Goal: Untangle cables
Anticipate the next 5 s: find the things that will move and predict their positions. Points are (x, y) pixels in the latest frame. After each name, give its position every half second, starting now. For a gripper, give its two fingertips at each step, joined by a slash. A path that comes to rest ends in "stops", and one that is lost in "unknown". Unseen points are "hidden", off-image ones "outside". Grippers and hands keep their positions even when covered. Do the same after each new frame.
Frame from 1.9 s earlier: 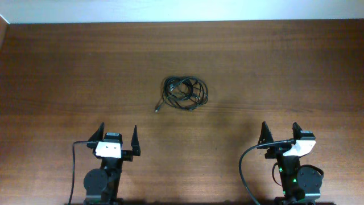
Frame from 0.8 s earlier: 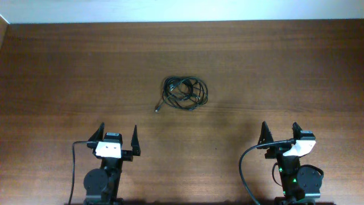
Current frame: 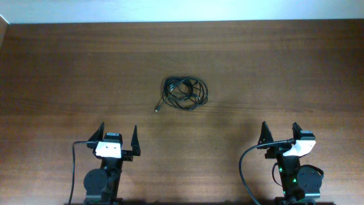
robot's left gripper: (104, 124)/(134, 126) (104, 124)/(134, 126) (104, 124)/(134, 126) (104, 124)/(134, 126) (104, 124)/(134, 126) (104, 124)/(134, 126) (104, 124)/(134, 126) (111, 125)/(141, 130) (121, 81)/(150, 86) (137, 66)/(143, 67) (161, 78)/(162, 78)

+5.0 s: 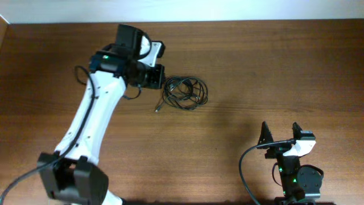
tangled black cables: (184, 93) (184, 93) (184, 93) (188, 93) (193, 93) (193, 98) (191, 114) (193, 124) (198, 126) (203, 130) (208, 120)
robot's left gripper: (162, 79)/(164, 80) (156, 92)/(168, 91) (165, 95)/(165, 95) (169, 100)/(170, 100) (173, 106)/(180, 107) (171, 92)/(181, 92) (172, 111)/(172, 111) (184, 111)/(185, 112) (186, 111)/(188, 112) (192, 114)/(193, 114) (197, 116)/(198, 116)
robot's right gripper: (265, 123)/(293, 124) (265, 123)/(293, 124) (265, 123)/(293, 124) (265, 123)/(293, 124) (274, 122)/(301, 115) (267, 124)/(294, 122) (251, 134)/(274, 138) (211, 117)/(227, 114) (203, 123)/(217, 122) (207, 121)/(216, 120) (215, 111)/(215, 111)

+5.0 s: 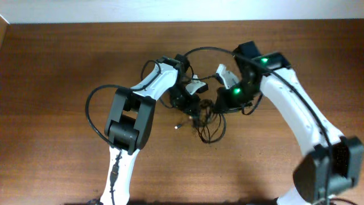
tangled black cables: (208, 120) (196, 113) (184, 107) (172, 101) (184, 107) (197, 113) (205, 116) (205, 116) (206, 117) (210, 119) (213, 118)
robot's left gripper: (197, 116)/(198, 116) (183, 100)/(183, 100) (162, 83)/(162, 83) (144, 89)/(144, 89) (159, 93)/(159, 93) (183, 95)/(183, 95) (195, 102)/(195, 102) (197, 102)/(197, 102) (199, 105)/(199, 105) (204, 106)/(204, 106) (207, 106)/(207, 106)
robot's right gripper: (215, 111)/(215, 111) (210, 113)/(210, 113) (230, 110)/(230, 111) (237, 126)/(237, 126) (231, 123)/(245, 126) (220, 110)/(226, 111) (217, 105)/(219, 104) (215, 107)/(219, 106) (217, 105)/(222, 104) (218, 110)/(225, 109) (220, 104)/(222, 103)

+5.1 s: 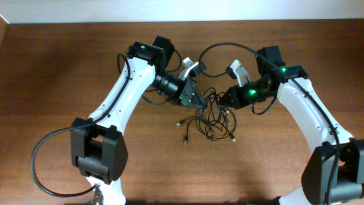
tangled black cables: (214, 117) (216, 116) (208, 118) (214, 119) (216, 119) (214, 113) (209, 106) (205, 110) (202, 110) (201, 110) (195, 109)
robot's left gripper: (207, 106)/(207, 106) (205, 107)/(205, 107) (195, 110)/(195, 110) (207, 111)/(207, 111) (215, 113)/(215, 113) (189, 109)/(189, 109) (158, 106)/(163, 106) (154, 106)/(165, 105) (168, 103)/(172, 103) (172, 104)/(177, 104) (179, 106)/(187, 106)
robot's right gripper: (221, 101)/(222, 101) (248, 97)/(248, 97) (225, 105)/(237, 104) (214, 105)/(224, 103) (221, 97)/(233, 96) (247, 105)/(262, 107) (260, 112)/(276, 116) (256, 112)/(271, 117) (226, 112)/(239, 112) (232, 115)/(232, 115) (214, 110)/(214, 110)

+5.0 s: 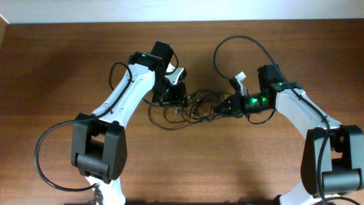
tangled black cables: (195, 109) (196, 109) (199, 108) (202, 103) (192, 102) (173, 110) (178, 115) (177, 116) (175, 115) (173, 115) (172, 115)
robot's left gripper: (179, 106)/(187, 106) (186, 118)/(189, 118) (177, 116)/(177, 116) (182, 100)/(191, 100) (201, 103)/(208, 104) (174, 115)/(177, 115) (169, 107)/(184, 109) (181, 100)/(181, 100) (176, 95)/(176, 95) stops
robot's right gripper: (214, 110)/(214, 110) (208, 104)/(208, 104) (225, 82)/(225, 82) (226, 68)/(227, 68) (204, 43)/(204, 43) (220, 39)/(220, 39) (249, 77)/(262, 83) (208, 101)/(226, 102) (173, 120)/(189, 114) (173, 113)/(182, 111) (165, 111)/(174, 110)

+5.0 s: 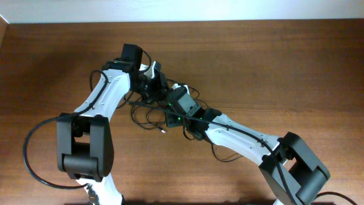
tangled black cables: (172, 115) (169, 114) (165, 115) (172, 123) (188, 126) (190, 126) (190, 130) (191, 130) (187, 126) (186, 128) (177, 127)
robot's left gripper: (175, 95)/(175, 95) (173, 96)/(174, 95) (169, 98)/(176, 92) (161, 98)/(166, 96) (162, 101)/(178, 96) (184, 102)/(198, 105) (191, 106)/(204, 111) (184, 115)/(199, 120) (189, 105)/(206, 94) (204, 113)/(210, 107) (182, 110)/(182, 110)
robot's right gripper: (165, 111)/(174, 110) (167, 105)/(173, 105) (164, 104)/(164, 104) (180, 104)/(180, 104) (197, 90)/(197, 90) (189, 92)/(189, 92) (180, 91)/(180, 91) (182, 87)/(182, 87) (183, 88)/(183, 88) (183, 88)/(183, 88) (185, 85)/(185, 85)

